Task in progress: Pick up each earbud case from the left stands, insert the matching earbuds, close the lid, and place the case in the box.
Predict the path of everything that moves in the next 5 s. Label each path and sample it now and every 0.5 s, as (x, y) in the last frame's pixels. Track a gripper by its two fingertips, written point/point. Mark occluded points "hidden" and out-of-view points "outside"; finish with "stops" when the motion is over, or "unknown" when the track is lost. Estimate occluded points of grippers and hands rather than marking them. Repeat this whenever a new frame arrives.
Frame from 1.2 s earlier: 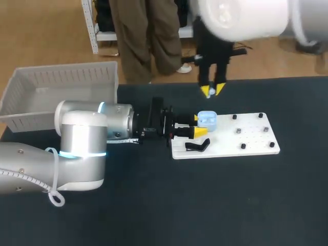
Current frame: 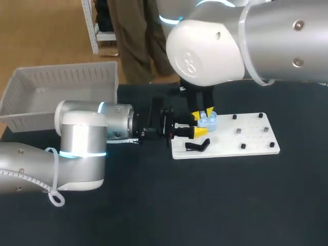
robot's right gripper: (201, 118)/(207, 116) (201, 118)/(207, 117) (201, 119)/(207, 117) (201, 119)/(207, 118) (201, 119)/(207, 117) (201, 118)/(207, 116) (201, 119)/(206, 118) (200, 121)/(205, 119) (197, 122)/(208, 119) (196, 119)/(210, 115) (210, 114)/(225, 112)

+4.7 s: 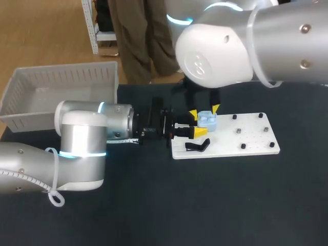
light blue earbud case: (207, 121) (207, 121) (207, 121) (207, 121) (207, 121) (206, 121) (202, 120) (199, 119) (165, 108) (124, 95) (83, 83)
robot's left gripper: (207, 124)/(207, 130) (207, 124)/(207, 130) (207, 124)/(207, 130) (207, 124)/(207, 130) (207, 124)/(207, 130) (207, 124)/(207, 130) (207, 124)/(207, 130) (205, 122)/(205, 128) (156, 103)/(157, 109) (96, 95)/(100, 99) (79, 85)/(84, 87)
robot's right gripper: (199, 117)/(212, 113) (213, 120)/(228, 118) (210, 122)/(225, 120) (204, 118)/(219, 116) (212, 102)/(237, 101) (213, 110)/(236, 109) (211, 118)/(236, 117) (213, 104)/(246, 105) (224, 104)/(258, 108) stops

